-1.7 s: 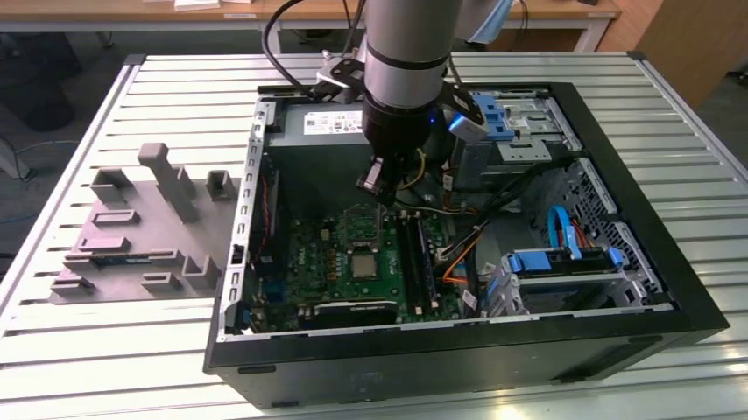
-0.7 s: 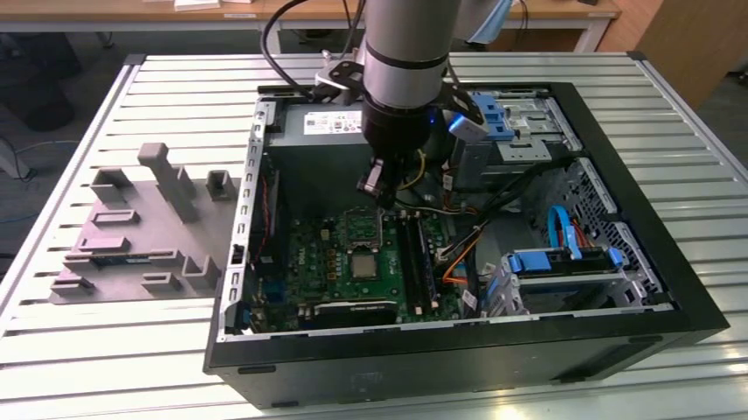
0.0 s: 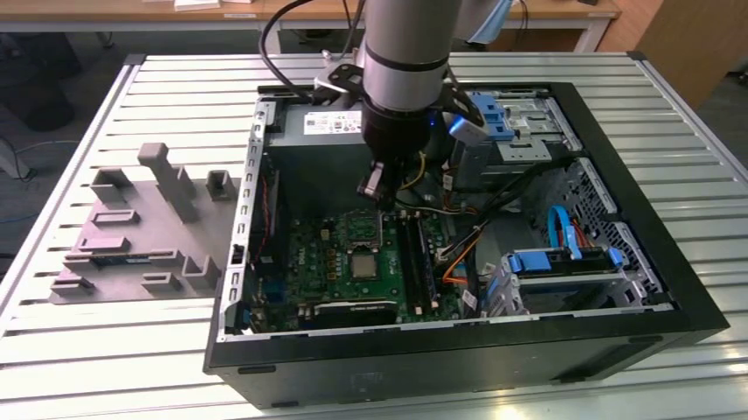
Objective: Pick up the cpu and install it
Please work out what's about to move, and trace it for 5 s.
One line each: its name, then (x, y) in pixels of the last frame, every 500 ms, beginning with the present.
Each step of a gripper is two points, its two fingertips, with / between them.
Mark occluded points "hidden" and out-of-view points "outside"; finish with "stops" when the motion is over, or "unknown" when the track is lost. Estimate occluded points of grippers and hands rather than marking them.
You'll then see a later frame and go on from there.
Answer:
metal CPU socket load plate: (361, 226) (361, 227) (361, 228) (361, 229) (361, 230) (361, 231) (361, 234) (362, 245) (363, 256) (363, 267) (363, 267)
gripper: (388, 211)/(387, 211) (388, 212)/(387, 212) (388, 212)/(387, 212) (388, 213)/(388, 214) (388, 216)/(388, 216) (389, 219)/(388, 219) (389, 223)/(389, 223) (390, 226)/(389, 226) (390, 229)/(390, 230) stops

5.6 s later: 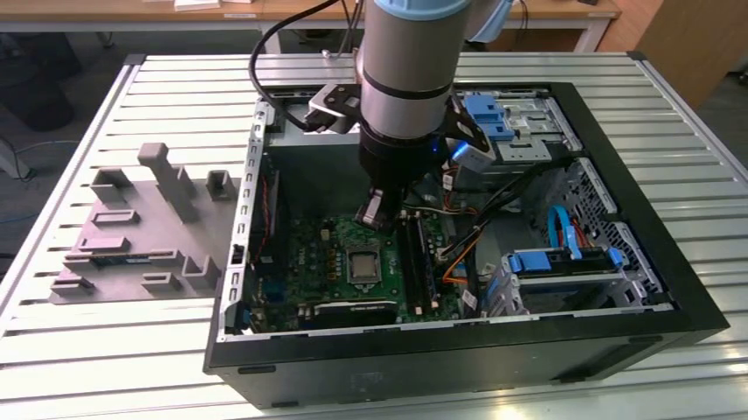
gripper: (387, 234)/(387, 234) (387, 234)/(387, 234) (388, 234)/(388, 234) (395, 234)/(395, 234) (396, 230)/(396, 230) (398, 224)/(398, 225) (401, 221)/(400, 221) (401, 219)/(401, 219) (401, 217)/(401, 217) stops

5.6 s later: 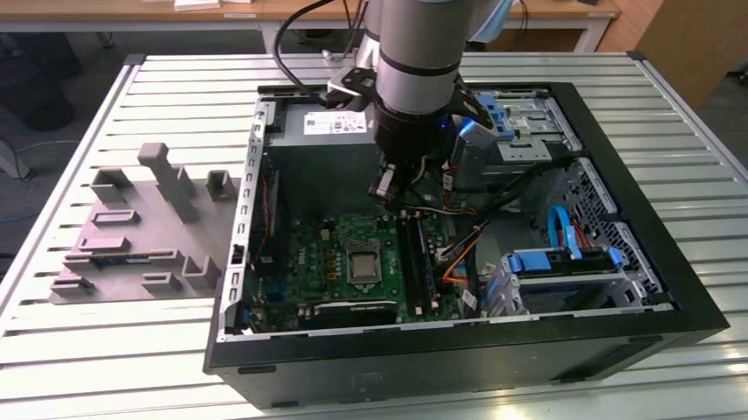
gripper: (397, 211)/(397, 211) (395, 210)/(394, 211) (393, 212)/(393, 212) (392, 215)/(392, 215) (391, 220)/(391, 220) (391, 224)/(391, 224) stops

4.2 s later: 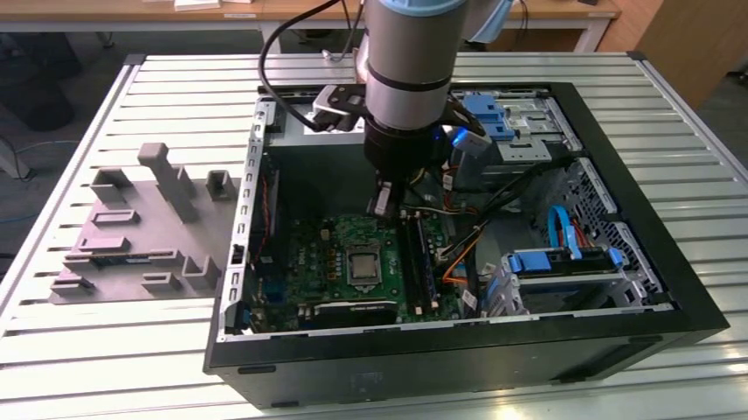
gripper: (391, 226)/(390, 226) (391, 227)/(391, 228) (391, 228)/(391, 229) (391, 233)/(391, 233) (392, 237)/(392, 237) (392, 239)/(392, 239) (392, 240)/(392, 241) (393, 243)/(392, 243) (392, 246)/(392, 247) (393, 250)/(393, 251) (391, 254)/(391, 254)

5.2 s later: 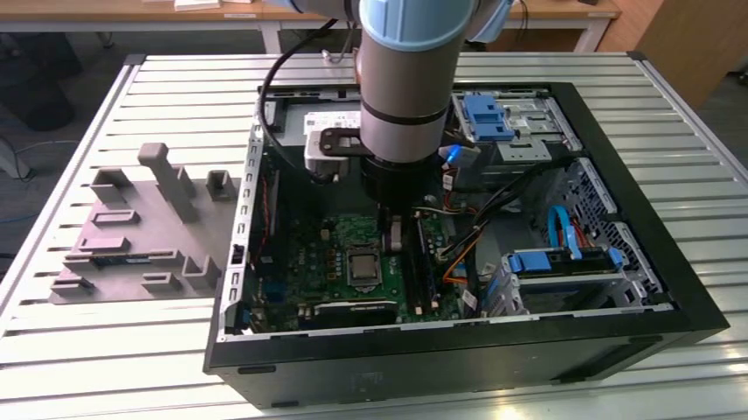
CPU socket locking lever: (381, 247) (382, 250) (382, 253) (382, 257) (383, 260) (383, 262) stops
gripper: (391, 255)/(391, 256) (391, 260)/(391, 260) (391, 263)/(391, 263) (392, 268)/(392, 268) (392, 272)/(392, 273) (392, 276)/(392, 277) stops

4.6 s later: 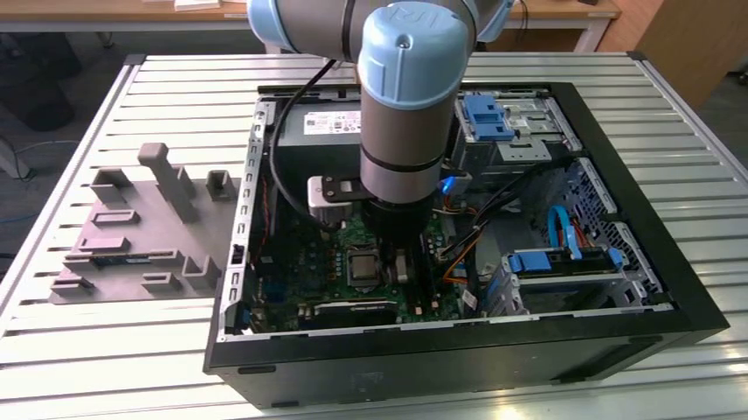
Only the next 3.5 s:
gripper: (392, 282)/(392, 283) (393, 281)/(393, 281) (393, 280)/(393, 280) (394, 280)/(394, 281) (393, 280)/(394, 281) (394, 275)/(394, 276) (395, 268)/(395, 268) (395, 262)/(396, 262)

